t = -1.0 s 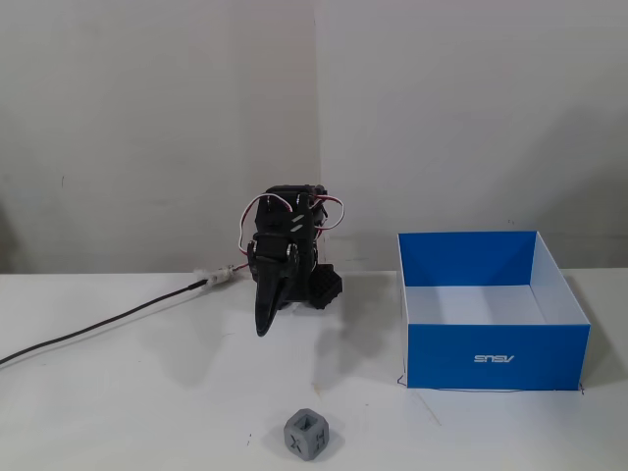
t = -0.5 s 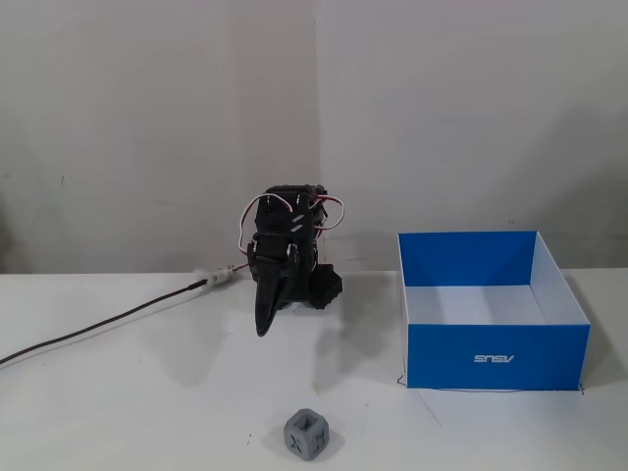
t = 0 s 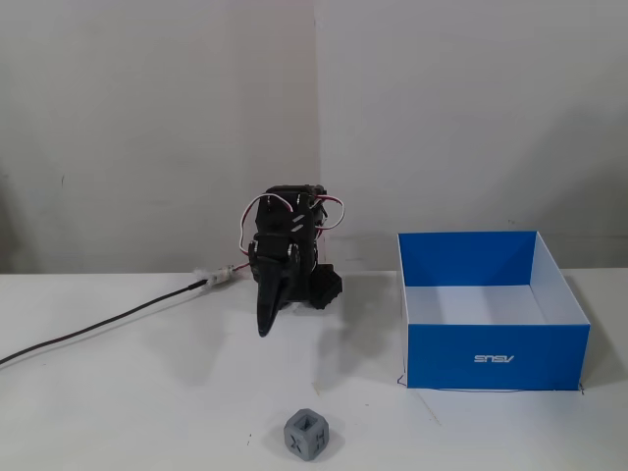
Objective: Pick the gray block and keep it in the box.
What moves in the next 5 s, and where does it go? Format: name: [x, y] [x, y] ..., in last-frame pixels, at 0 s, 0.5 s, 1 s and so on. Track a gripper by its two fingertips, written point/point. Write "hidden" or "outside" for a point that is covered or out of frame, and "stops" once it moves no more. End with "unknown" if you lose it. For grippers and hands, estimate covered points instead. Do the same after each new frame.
gray block: [306, 435] [306, 435] [306, 435] [306, 435] [303, 434] [301, 412] [328, 351] [386, 325] [445, 298] [456, 292] [456, 292]
gripper: [264, 336]/[264, 336] [281, 292]/[281, 292] [287, 344]/[295, 340] [289, 396]/[310, 405] [288, 428]/[314, 449] [290, 423]/[302, 435] [350, 302]/[361, 298] [449, 241]/[465, 231] [434, 254]/[435, 254] [317, 286]/[317, 286] [268, 326]/[268, 326]

